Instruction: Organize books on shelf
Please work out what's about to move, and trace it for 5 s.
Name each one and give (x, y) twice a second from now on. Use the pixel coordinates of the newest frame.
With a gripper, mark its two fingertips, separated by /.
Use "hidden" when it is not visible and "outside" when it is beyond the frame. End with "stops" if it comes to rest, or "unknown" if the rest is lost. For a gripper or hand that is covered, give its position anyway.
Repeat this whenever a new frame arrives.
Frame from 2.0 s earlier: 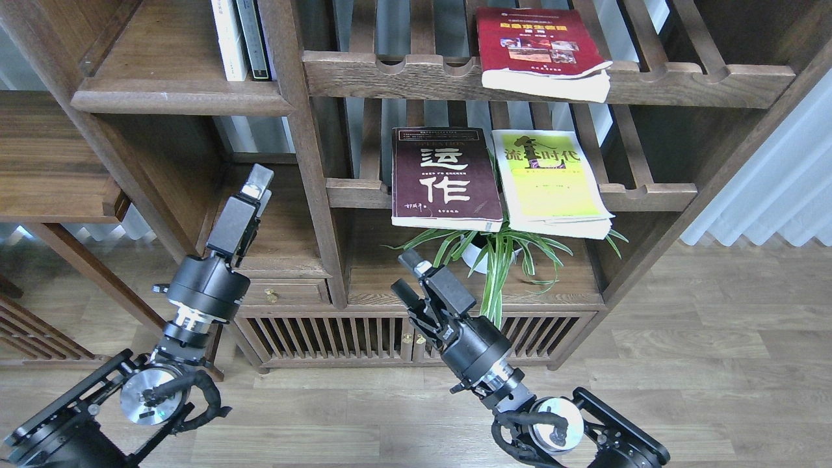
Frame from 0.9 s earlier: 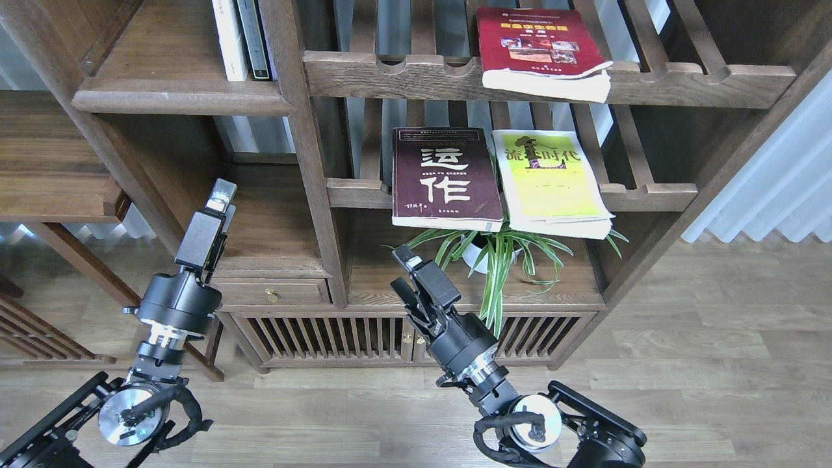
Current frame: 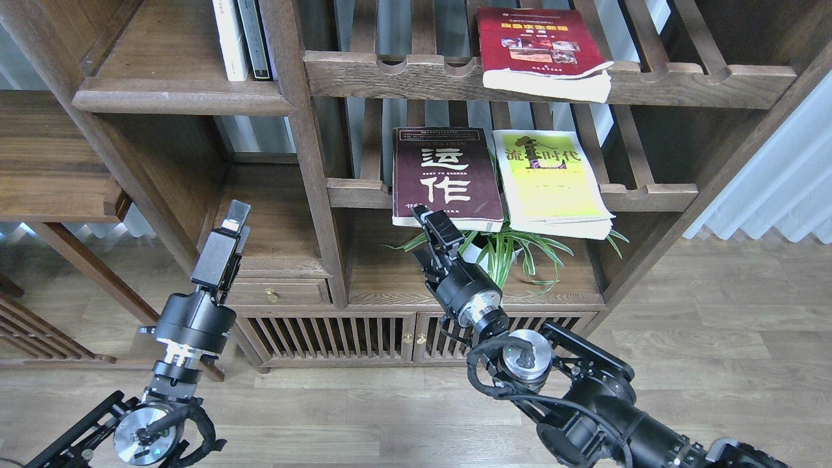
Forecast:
maroon book with white characters: (446, 178) (446, 178) (446, 178) (446, 177) (446, 176) (450, 170) (428, 151) (451, 171) (470, 220) (461, 262) (429, 250)
robot's left gripper: (219, 200)/(285, 227) (238, 204)/(303, 230) (256, 206)/(320, 232) (256, 214)/(320, 239) (256, 215)/(319, 240) (255, 221)/(318, 245) (246, 227)/(309, 246) (242, 231)/(303, 249) (241, 231)/(300, 249) (270, 228)/(321, 250) (320, 248)/(366, 278)
robot's right gripper: (442, 226)/(394, 246) (475, 215)/(429, 231) (478, 207)/(432, 223) (478, 204)/(438, 217) (468, 200)/(451, 205) (466, 187)/(463, 188) (442, 171)/(440, 171) (469, 187)/(466, 188) (498, 248)/(496, 249) (489, 277)/(486, 278) (455, 261)/(452, 263)

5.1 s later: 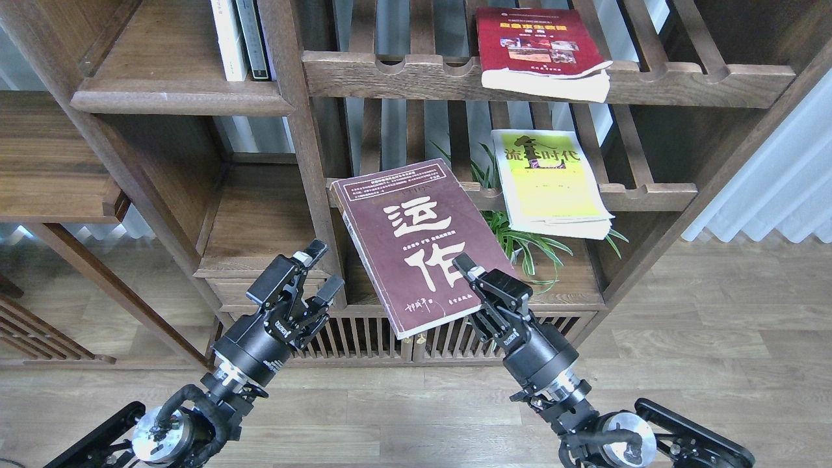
maroon book with white characters: (424, 248) (397, 280) (372, 304) (365, 304) (366, 302) (365, 298) (359, 301) (337, 304) (291, 301) (243, 254) (131, 136)
robot's left gripper: (322, 248)/(367, 278) (324, 256)/(364, 294) (323, 262)/(361, 302) (333, 267)/(362, 300) (350, 284)/(366, 303) (363, 294)/(366, 298) (359, 296)/(363, 301) (334, 301)/(337, 305) (295, 298)/(297, 302) (246, 252)/(249, 256) (144, 155)/(149, 160)
robot's right gripper: (452, 265)/(449, 267) (426, 299)/(422, 303) (410, 309)/(406, 313) (400, 311)/(396, 315) (393, 309)/(389, 314) (391, 308)/(386, 314) (413, 292)/(377, 331) (441, 274)/(400, 313) (452, 269)/(410, 305) (427, 268)/(384, 306) (397, 261)/(351, 300)

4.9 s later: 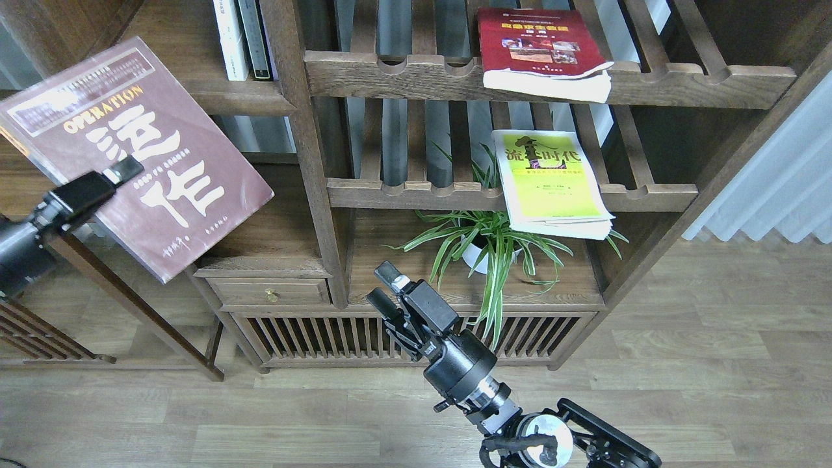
maroon book with white characters: (137, 156) (110, 57) (89, 20) (118, 16) (133, 13) (113, 8) (134, 3) (184, 15) (193, 25) (194, 30) (200, 29)
robot's left gripper: (161, 183)/(166, 188) (92, 45)/(100, 53) outside outside outside outside outside outside outside outside outside
robot's right gripper: (397, 261)/(351, 300) (395, 264)/(350, 303) (388, 258)/(343, 298) (381, 258)/(334, 302) (375, 261)/(329, 306) (368, 270)/(322, 318) stops

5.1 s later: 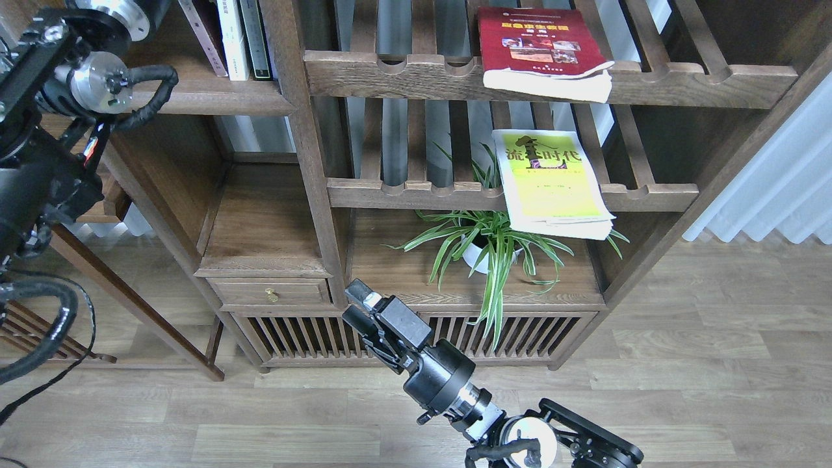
robot's left gripper: outside outside outside outside outside outside outside (286, 89)/(354, 136) (310, 110)/(374, 157) (317, 114)/(380, 162) (317, 116)/(379, 164)
robot's right gripper: (370, 275)/(323, 323) (370, 276)/(323, 324) (371, 280)/(324, 328) (375, 278)/(328, 324) (396, 236)/(346, 277) (420, 213)/(367, 248) (474, 214)/(425, 236) (522, 209)/(475, 221) (549, 219)/(503, 224) (571, 205)/(531, 205) (554, 194)/(551, 194)

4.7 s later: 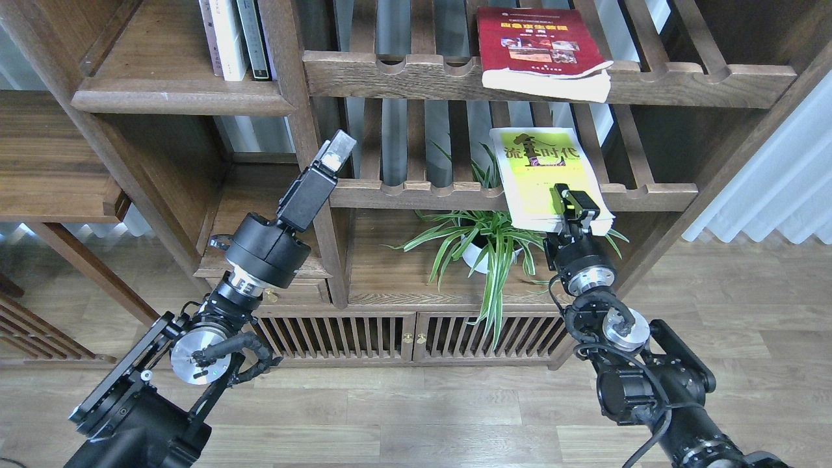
yellow-green book: (550, 179) (556, 168) (545, 170) (493, 206) (441, 241) (405, 260) (378, 271) (372, 271) (371, 267) stops
robot's left gripper: (317, 115)/(380, 163) (313, 133)/(374, 177) (293, 172)/(353, 204) (317, 213)/(370, 244) (305, 216)/(357, 244) (321, 229)/(371, 259) (335, 235)/(384, 267) (349, 239)/(377, 257) (356, 246)/(360, 249) (353, 250)/(356, 252) (350, 249)/(354, 252)
robot's right gripper: (566, 205)/(539, 204) (557, 188)/(555, 188) (554, 184)/(551, 184) (504, 244)/(501, 244) (459, 262)/(455, 263) (420, 271)/(416, 272) (397, 286)/(391, 289) (393, 288)/(387, 291) (394, 289)/(388, 292) (406, 281)/(381, 296) (412, 283)/(380, 302)

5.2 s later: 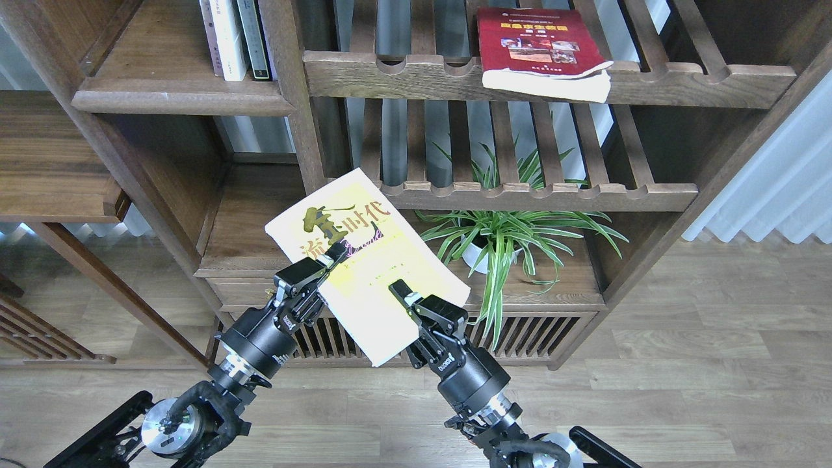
yellow-green book: (367, 265) (364, 260) (354, 261) (335, 260) (244, 256) (162, 211) (116, 146) (83, 57) (85, 5) (112, 4) (104, 3)
robot's left gripper: (348, 249)/(352, 252) (345, 248)/(349, 251) (341, 248)/(346, 251) (305, 251)/(308, 254) (241, 260)/(244, 263) (158, 214)/(160, 218) (101, 127)/(105, 131) (42, 9)/(49, 15) outside outside outside
robot's right gripper: (401, 287)/(389, 294) (402, 276)/(390, 283) (416, 271)/(377, 295) (444, 270)/(400, 294) (447, 284)/(403, 309) (447, 288)/(403, 313) (446, 291)/(403, 317) (444, 292)/(401, 319) (435, 294)/(392, 323) (426, 299)/(383, 331) (422, 302)/(380, 336)

